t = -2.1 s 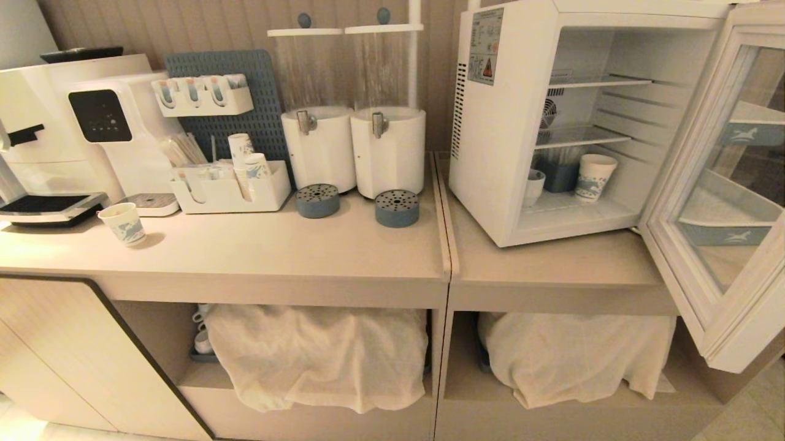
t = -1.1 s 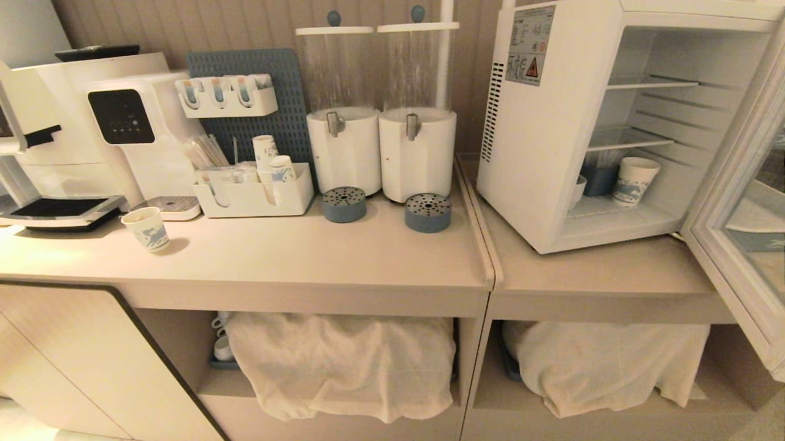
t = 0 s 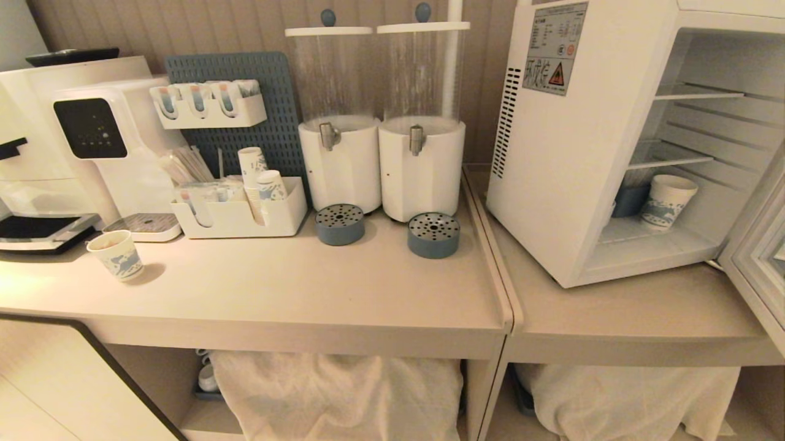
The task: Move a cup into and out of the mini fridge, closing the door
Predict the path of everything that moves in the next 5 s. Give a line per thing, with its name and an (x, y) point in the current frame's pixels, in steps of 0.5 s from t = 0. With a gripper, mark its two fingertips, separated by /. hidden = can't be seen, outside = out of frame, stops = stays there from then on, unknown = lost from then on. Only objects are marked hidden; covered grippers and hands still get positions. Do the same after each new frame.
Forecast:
robot's right gripper: outside outside (640, 249)/(666, 250) (597, 237)/(625, 234) (629, 222)/(648, 223) (651, 236)/(657, 231) (640, 237)/(640, 229) (629, 233)/(633, 227) (610, 234)/(635, 234) (593, 242)/(620, 231) (579, 246)/(606, 233)

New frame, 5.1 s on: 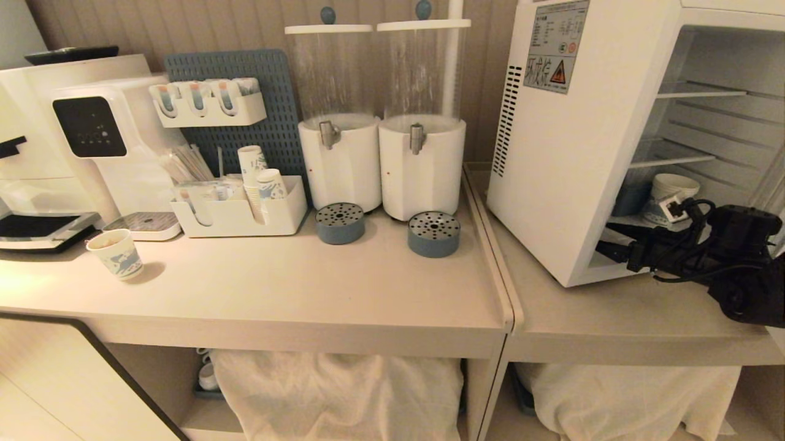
robot's right gripper: (578, 245)/(605, 232) (574, 235)/(599, 223) (569, 229)/(593, 218) (561, 229)/(584, 219) (556, 224)/(580, 215) (558, 222)/(582, 213) (560, 223)/(584, 215) (560, 225)/(584, 217) (565, 223)/(581, 218) (570, 226)/(586, 221) (590, 231)/(606, 225)

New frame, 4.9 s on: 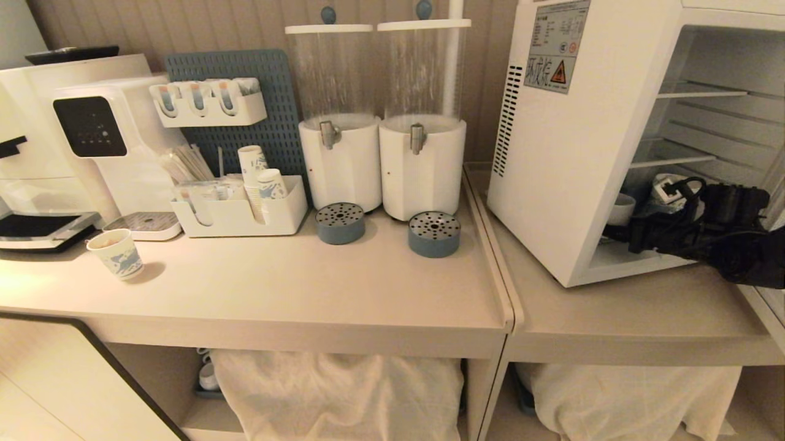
white ceramic mug: (612, 209) (629, 214) (650, 217) (663, 223) (663, 223) (664, 214) (685, 208) (707, 204) (751, 208) hidden hidden
robot's right gripper: (587, 231)/(603, 225) (604, 239)/(620, 231) (621, 243)/(638, 234) (636, 252)/(653, 242) (636, 255)/(656, 247) (633, 242)/(658, 237) (639, 233)/(671, 231) (664, 230)/(702, 233) (711, 232)/(757, 238) (772, 264)/outside outside

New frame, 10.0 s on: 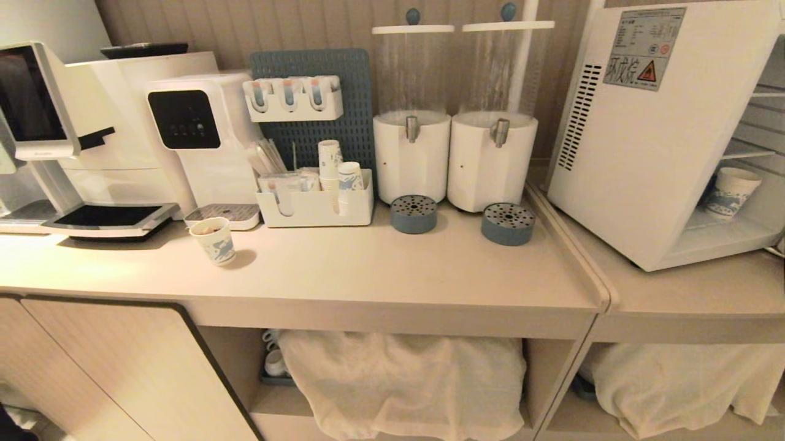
white ceramic mug: hidden hidden hidden hidden hidden hidden hidden (719, 175) (643, 201) (583, 225) (556, 236)
robot's right gripper: outside outside outside outside outside outside outside (660, 213)/(697, 206) (600, 223)/(630, 216) (558, 249)/(577, 240) (534, 260)/(550, 250)

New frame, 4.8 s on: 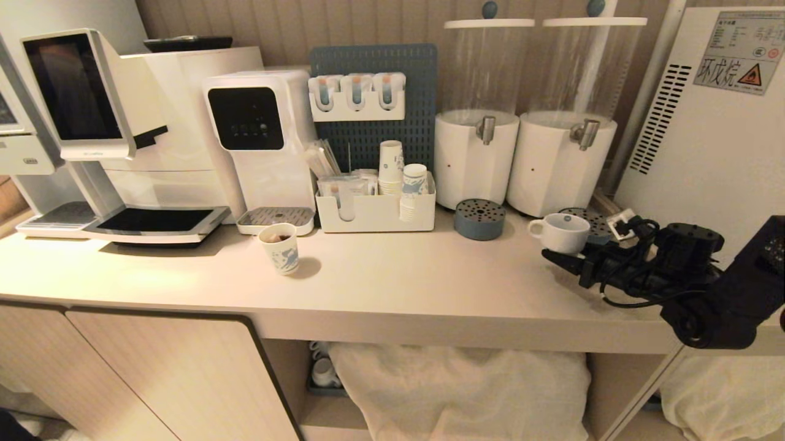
white ceramic mug: (562, 234) (547, 238) (533, 241) (531, 237) (532, 233) (532, 232) (535, 229) (536, 229) (535, 232) stops
robot's right gripper: (544, 257)/(561, 248) (521, 263)/(538, 254) (519, 270)/(535, 259) (520, 273)/(537, 263) (520, 270)/(539, 260) (521, 271)/(541, 262) (524, 267)/(544, 259) (522, 268)/(542, 260) (521, 273)/(541, 264) (521, 279)/(543, 270) (523, 283)/(546, 273)

